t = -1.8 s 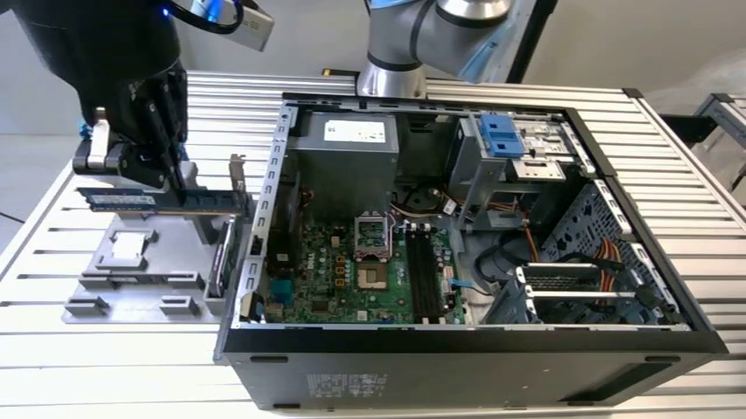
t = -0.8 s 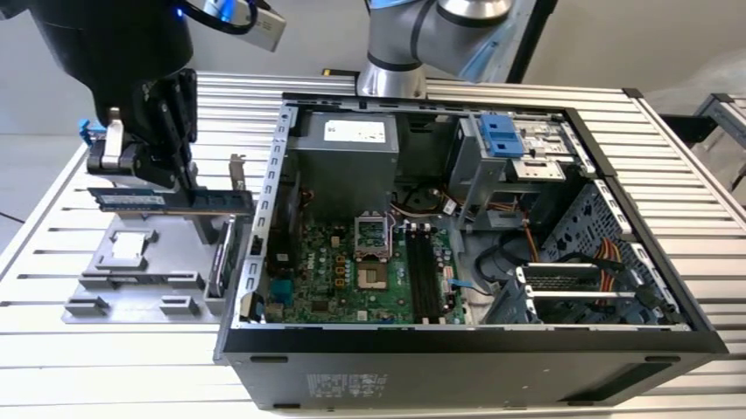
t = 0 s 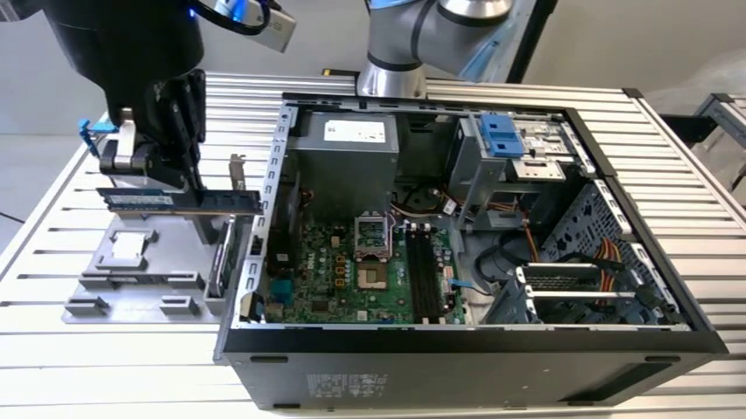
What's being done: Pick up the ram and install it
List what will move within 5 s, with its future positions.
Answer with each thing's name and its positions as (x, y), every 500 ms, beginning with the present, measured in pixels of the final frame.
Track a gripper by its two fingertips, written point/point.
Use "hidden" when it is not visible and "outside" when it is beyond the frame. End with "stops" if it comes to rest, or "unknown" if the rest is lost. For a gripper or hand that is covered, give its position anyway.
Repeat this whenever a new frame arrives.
blue RAM stick: (181, 201) (185, 201) (190, 201) (195, 201) (200, 201) (205, 201) (210, 201) (215, 201) (220, 201) (225, 201) (230, 201)
gripper: (193, 199)/(193, 199) (198, 199)/(198, 199) (204, 199)/(204, 199) (208, 199)/(208, 199) (213, 199)/(213, 199) (218, 199)/(218, 199) (223, 199)/(223, 199) (229, 199)/(229, 199) (234, 199)/(234, 199) (239, 200)/(239, 200) (244, 200)/(244, 200)

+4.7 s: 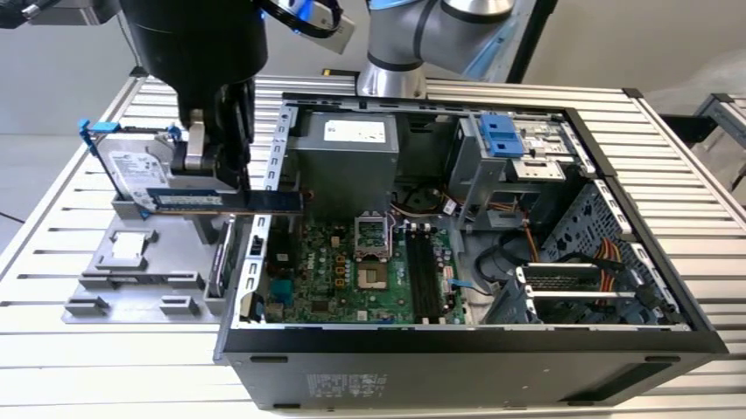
blue RAM stick: (227, 201) (232, 201) (236, 201) (241, 202) (245, 203) (249, 203) (252, 203) (256, 203) (260, 203) (264, 203) (267, 203)
gripper: (241, 200)/(241, 200) (245, 200)/(245, 200) (250, 200)/(250, 200) (254, 200)/(254, 200) (258, 200)/(258, 200) (261, 200)/(261, 200) (264, 200)/(264, 200) (268, 200)/(268, 200) (271, 200)/(271, 200) (274, 200)/(274, 200) (278, 200)/(278, 200)

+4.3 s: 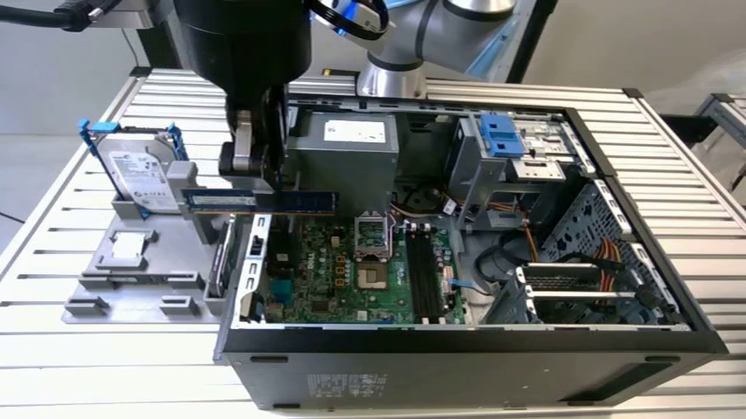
blue RAM stick: (262, 203) (266, 203) (269, 203) (273, 203) (276, 203) (280, 203) (285, 203) (289, 203) (293, 203) (298, 203) (302, 203)
gripper: (273, 200)/(273, 200) (276, 200)/(276, 200) (280, 200)/(280, 200) (283, 200)/(283, 200) (287, 200)/(287, 200) (291, 200)/(291, 200) (295, 200)/(295, 200) (299, 200)/(299, 200) (303, 200)/(303, 200) (307, 200)/(307, 200) (311, 200)/(311, 200)

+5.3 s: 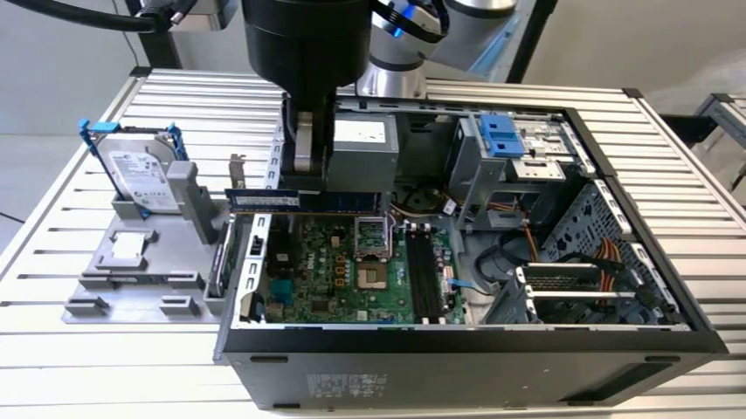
blue RAM stick: (304, 203) (309, 203) (313, 203) (317, 203) (321, 203) (326, 203) (330, 203) (334, 203) (339, 203) (343, 202) (348, 202)
gripper: (314, 200)/(314, 200) (318, 200)/(318, 200) (322, 200)/(322, 200) (326, 201)/(326, 201) (330, 201)/(330, 201) (334, 201)/(334, 201) (338, 201)/(338, 201) (343, 201)/(343, 201) (347, 201)/(347, 201) (352, 201)/(352, 201) (356, 201)/(356, 201)

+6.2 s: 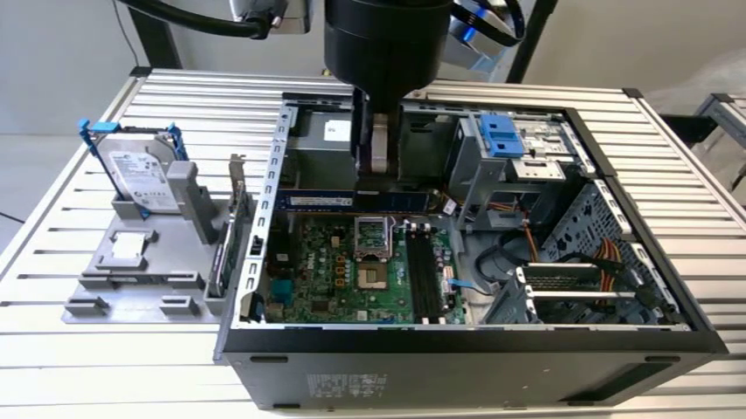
blue RAM stick: (358, 201) (363, 201) (369, 201) (373, 201) (377, 201) (382, 201) (387, 201) (392, 201) (396, 201) (401, 201) (404, 201)
gripper: (366, 201)/(366, 201) (370, 201)/(370, 201) (376, 201)/(376, 201) (380, 201)/(380, 201) (384, 201)/(384, 201) (389, 201)/(389, 201) (395, 201)/(395, 201) (400, 201)/(400, 201) (404, 201)/(404, 201) (409, 201)/(409, 201) (412, 201)/(412, 201)

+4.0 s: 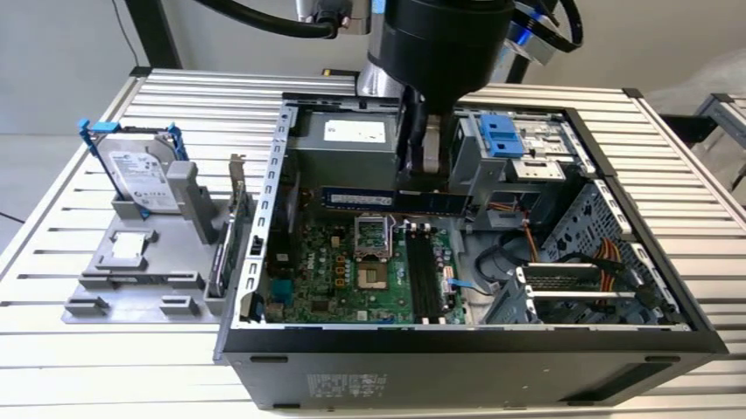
blue RAM stick: (396, 201) (401, 201) (404, 201) (407, 200) (409, 200) (409, 199) (409, 197) (408, 192) (407, 188) (406, 184) (406, 180)
gripper: (404, 201)/(404, 201) (409, 201)/(409, 201) (412, 201)/(412, 201) (415, 201)/(415, 201) (417, 200)/(417, 200) (418, 200)/(418, 200) (417, 198)/(417, 198) (417, 193)/(417, 193) (416, 189)/(416, 189) (415, 184)/(415, 184) (414, 181)/(414, 181)

